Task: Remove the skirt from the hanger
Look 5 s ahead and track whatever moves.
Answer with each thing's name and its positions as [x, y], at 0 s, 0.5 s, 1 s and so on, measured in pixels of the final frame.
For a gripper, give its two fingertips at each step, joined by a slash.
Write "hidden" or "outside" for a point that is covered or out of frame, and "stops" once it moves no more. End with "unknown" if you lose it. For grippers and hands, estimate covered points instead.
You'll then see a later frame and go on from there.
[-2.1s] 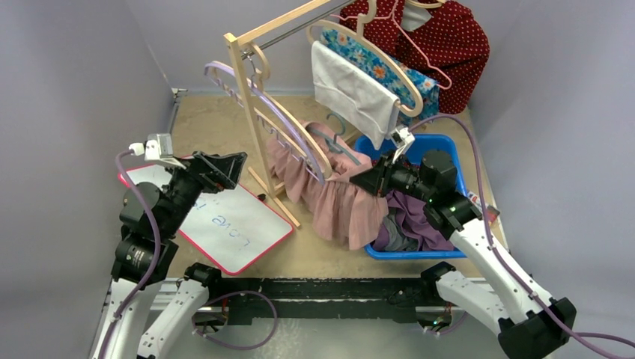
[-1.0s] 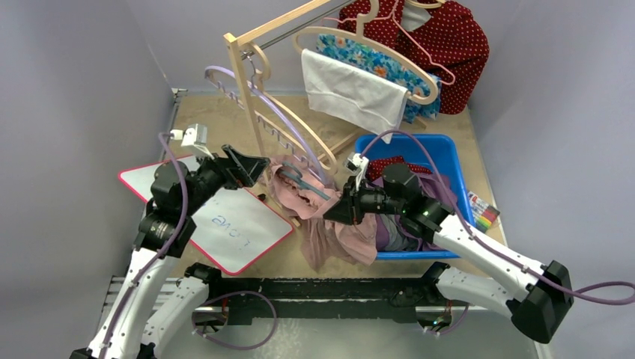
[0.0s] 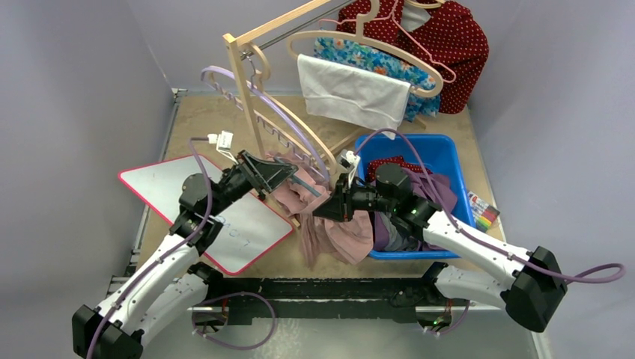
pink pleated skirt: [323, 210] [323, 210] [320, 211] [318, 211] [317, 211] [317, 211] [313, 210] [310, 212] [309, 211] [311, 210] [314, 199]
teal plastic hanger: [300, 182] [299, 182] [298, 185] [297, 185] [297, 185] [297, 186] [298, 190] [304, 196] [309, 195] [310, 201] [299, 201]
robot's left gripper: [292, 164]/[296, 166] [291, 159]/[292, 159] [289, 160]/[290, 160] [287, 160]/[288, 159] [287, 159]/[288, 159] [287, 159]/[288, 159] [278, 153]/[278, 153] [275, 149]/[275, 148] [273, 143]/[272, 143] [278, 150]/[277, 150] [263, 157]/[261, 158]
robot's right gripper: [312, 213]/[314, 211] [311, 213]/[312, 211] [313, 218]/[320, 205] [314, 206]/[323, 196] [310, 197]/[316, 191] [311, 193]/[311, 193] [323, 214]/[323, 214] [341, 228]/[341, 228] [335, 218]/[335, 218] [317, 187]/[317, 187] [335, 163]/[335, 163]

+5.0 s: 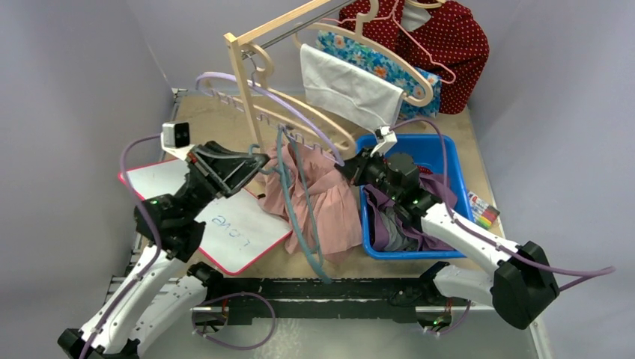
pink pleated skirt: [314, 199] [314, 200] [324, 197] [368, 188] [432, 189] [476, 202] [427, 175] [430, 190] [418, 205] stops
teal plastic hanger: [300, 201] [282, 201] [273, 192] [277, 203] [279, 213] [279, 213] [276, 211] [275, 209] stops
robot's left gripper: [266, 155]/[264, 155] [261, 168]/[260, 170] [256, 161]/[257, 162] [278, 177]/[279, 178] [276, 183]/[277, 183] [278, 182]/[279, 183] [275, 182]/[277, 182] [274, 180]/[275, 181] stops
robot's right gripper: [335, 164]/[335, 164] [339, 160]/[339, 160] [367, 163]/[367, 163] [388, 162]/[388, 162] [504, 110]/[504, 110] [519, 97]/[519, 97] [452, 94]/[452, 94] [490, 137]/[490, 137] [407, 152]/[407, 152] [396, 154]/[396, 154] [379, 193]/[379, 193]

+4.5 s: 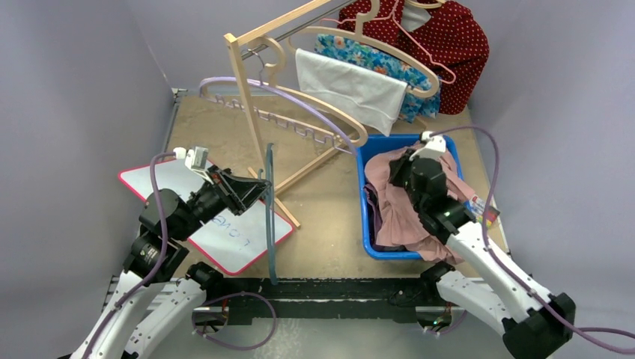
teal plastic hanger: [270, 208] [271, 209] [271, 209] [271, 209] [267, 210] [263, 210] [266, 205] [275, 199] stops
robot's left gripper: [268, 180]/[270, 181] [270, 180]/[271, 181] [272, 179]/[273, 180] [271, 179]/[273, 179] [263, 179]/[264, 180] [251, 174]/[252, 174] [241, 174]/[243, 174] [259, 158]/[260, 158] [254, 155]/[255, 155] stops
robot's right gripper: [393, 161]/[393, 161] [377, 193]/[378, 194] [380, 170]/[400, 181] [401, 187]/[423, 202] [387, 199]/[404, 215] [400, 179]/[418, 195] [386, 176]/[408, 180] [331, 211]/[345, 199] [296, 257]/[303, 237] [268, 264]/[288, 240] [277, 256]/[295, 246]

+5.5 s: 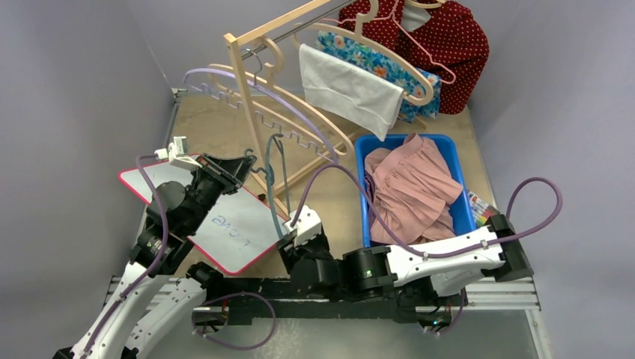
teal plastic hanger: [276, 193] [275, 195] [273, 188] [290, 182] [313, 188] [339, 135] [320, 92] [306, 85] [292, 80] [284, 83] [289, 93]
robot's left gripper: [253, 157]/[254, 156] [254, 158]/[255, 157] [254, 157]/[256, 156] [250, 158]/[265, 154] [244, 157]/[260, 155] [230, 158]/[248, 157] [212, 163]/[232, 161] [205, 166]/[227, 165] stops
robot's right gripper: [281, 243]/[299, 231] [266, 244]/[289, 227] [290, 232]/[293, 230] [309, 227]/[312, 226] [330, 227]/[333, 226] [353, 183]/[356, 182] [344, 143]/[348, 140] [333, 128]/[336, 125] [322, 121]/[325, 118] [310, 126]/[312, 123] [310, 142]/[319, 132]

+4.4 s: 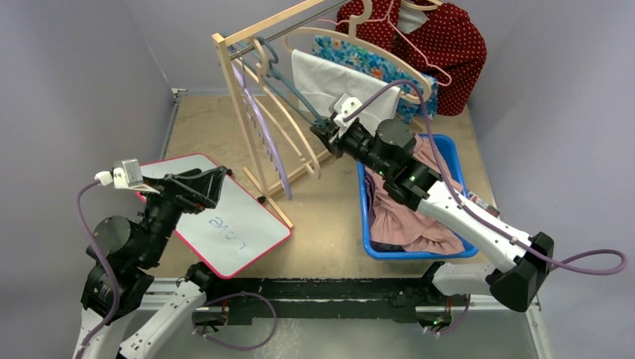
teal plastic hanger: [283, 81] [288, 91] [293, 100] [282, 96] stops
robot's left gripper: [199, 167]/[224, 166] [200, 168]/[225, 166] [208, 165]/[233, 162] [211, 165]/[237, 161] [210, 166]/[236, 162] [205, 170]/[235, 167] [202, 172]/[233, 171] [207, 171]/[238, 172] [210, 172]/[241, 174] [214, 170]/[243, 173] [217, 170]/[245, 173]
robot's right gripper: [312, 125]/[314, 122] [307, 135]/[313, 129] [337, 169]/[355, 156] [348, 189]/[375, 179] [362, 146]/[393, 141] [385, 93]/[420, 90] [394, 77]/[429, 72] [408, 67]/[444, 62] [401, 70]/[430, 63] [399, 86]/[405, 83] [392, 85]/[394, 84]

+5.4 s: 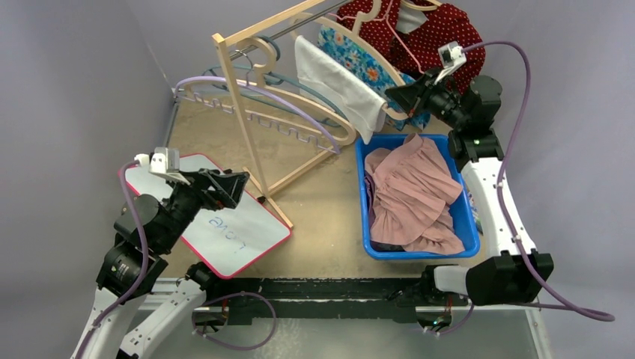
teal plastic hanger: [280, 95] [282, 98] [286, 100] [288, 100] [287, 101] [289, 103] stops
wide wooden hanger: [353, 62] [342, 64] [338, 69] [341, 97] [339, 145] [332, 185] [333, 201] [333, 214] [326, 217] stops
white garment: [338, 86] [324, 89] [318, 93] [328, 121] [333, 166] [327, 197] [319, 208] [316, 220] [309, 227] stops
robot's left gripper: [219, 169]/[247, 172] [227, 169]/[253, 170] [232, 170]/[257, 169] [234, 172]/[259, 171] [240, 173]/[265, 172] [258, 170]/[279, 170] [261, 171]/[282, 171] [260, 171]/[281, 171] [287, 174]/[297, 175] [304, 183]/[312, 185] [315, 182]/[319, 183]
robot's right gripper: [388, 89]/[388, 89] [382, 98]/[382, 98] [383, 100]/[383, 100] [387, 123]/[387, 123] [379, 168]/[379, 168] [364, 202]/[364, 201] [368, 214]/[368, 213] [371, 226]/[372, 225] [366, 225]/[366, 225] stops

